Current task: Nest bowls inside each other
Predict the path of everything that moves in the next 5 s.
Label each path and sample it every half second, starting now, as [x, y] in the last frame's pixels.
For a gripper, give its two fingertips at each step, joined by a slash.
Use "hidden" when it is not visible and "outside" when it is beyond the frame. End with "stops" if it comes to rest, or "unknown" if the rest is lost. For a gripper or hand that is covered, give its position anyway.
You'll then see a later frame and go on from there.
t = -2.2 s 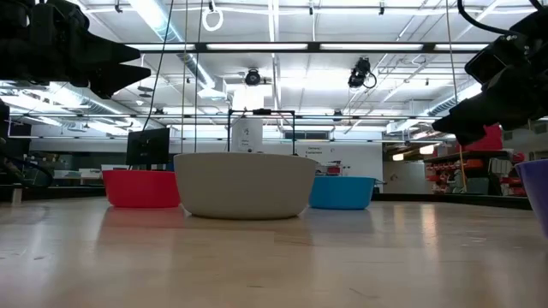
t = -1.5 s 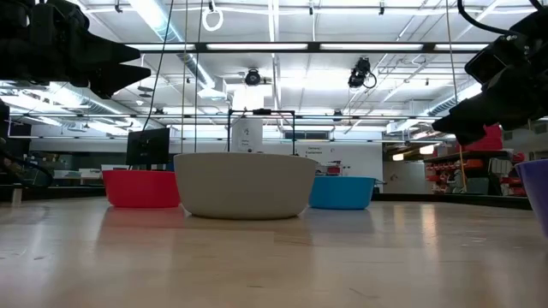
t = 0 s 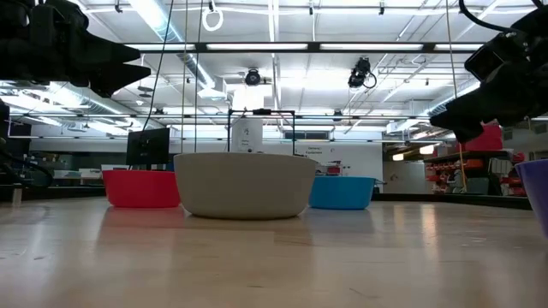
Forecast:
robot's left gripper: [149, 72]/[140, 57] [149, 73]/[140, 57] [151, 87]/[144, 73] [151, 84]/[145, 72] [151, 89]/[145, 78] stops
robot's right gripper: [445, 111]/[430, 124] [424, 110]/[418, 123] [393, 77]/[390, 91] [328, 99]/[328, 105] [339, 129]/[341, 134] [342, 147]/[345, 150] [341, 163]/[344, 166] [346, 170]/[350, 173] [345, 169]/[349, 174] [343, 181]/[347, 184] [344, 182]/[348, 186]

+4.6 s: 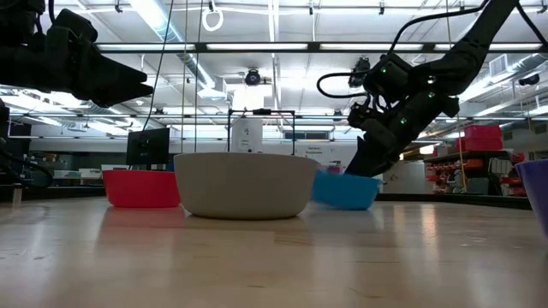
blue bowl: [344, 191] [349, 192] [350, 192] [332, 178] [309, 150] [291, 114] [275, 93] [263, 98] [258, 112] [255, 137] [253, 139]
robot's right gripper: [342, 181]/[346, 184] [345, 183]/[348, 186] [346, 184]/[346, 185] [331, 169]/[331, 169] [309, 139]/[309, 139] [287, 100]/[287, 100] [279, 83]/[279, 83] [266, 100]/[266, 100] [263, 107]/[263, 108] [260, 133]/[260, 133] [259, 134]/[260, 136]

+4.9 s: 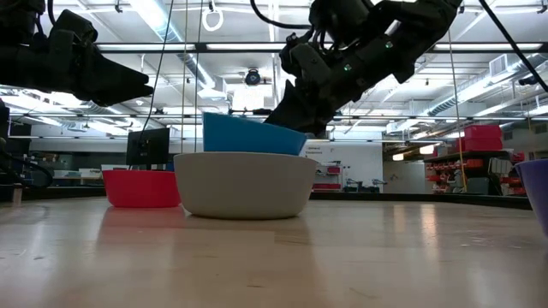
robot's right gripper: [259, 135]/[259, 136] [256, 131]/[260, 137] [263, 118]/[267, 123] [328, 85]/[327, 97] [429, 64]/[414, 92] [528, 74]/[492, 114] outside/[543, 129] outside/[538, 148] outside/[544, 164] outside outside

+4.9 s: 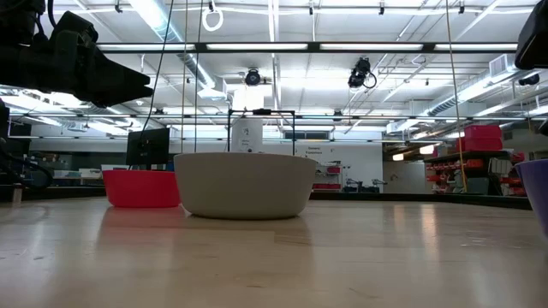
purple bowl: [546, 198] [546, 197] [546, 195] [546, 192] [541, 188] [490, 171] [388, 132] [310, 99] [270, 87] [248, 94] [252, 107]
robot's right gripper: outside outside outside outside [534, 170]/[534, 170] [441, 149]/[441, 149] [373, 124]/[373, 124] [314, 88]/[314, 88] [294, 80]/[294, 80] [266, 89]/[266, 89] [269, 101]/[269, 101]

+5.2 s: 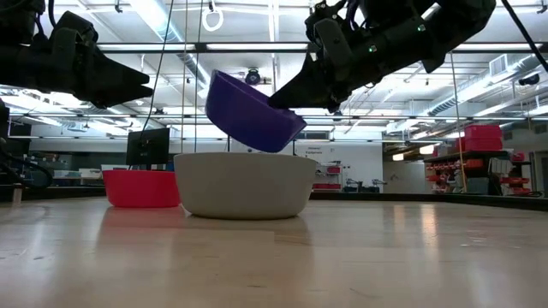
purple bowl: [253, 112] [253, 111] [253, 111] [252, 117] [239, 129] [249, 140] [250, 146] [252, 153] [252, 161] [255, 171] hidden
robot's right gripper: [270, 105]/[270, 105] [271, 111]/[271, 111] [266, 105]/[266, 105] [266, 107]/[266, 107] [251, 118]/[251, 118] [260, 131]/[260, 131] [262, 133]/[262, 133] [262, 134]/[262, 134] [257, 148]/[257, 148] [266, 158]/[266, 158] [264, 155]/[266, 158]

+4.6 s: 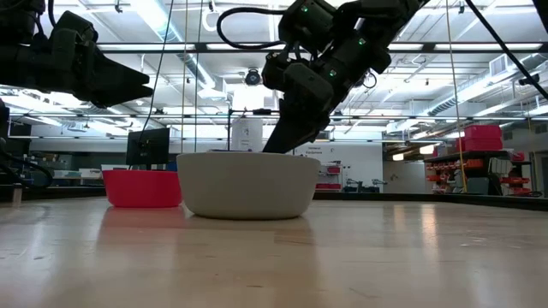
robot's left gripper: [150, 93]/[147, 82] [150, 93]/[147, 83] [150, 93]/[147, 83] [150, 93]/[147, 83] [150, 93]/[147, 83] [149, 122]/[152, 116] [147, 137]/[152, 128] [144, 148]/[150, 135] stops
robot's right gripper: [266, 158]/[266, 158] [264, 153]/[266, 159] [242, 126]/[247, 135] [204, 115]/[210, 125] [195, 125]/[202, 131] [216, 84]/[223, 91] [268, 49]/[274, 59] [301, 14]/[299, 31] outside/[307, 11] [340, 43]/[334, 55] [387, 8]/[379, 18]

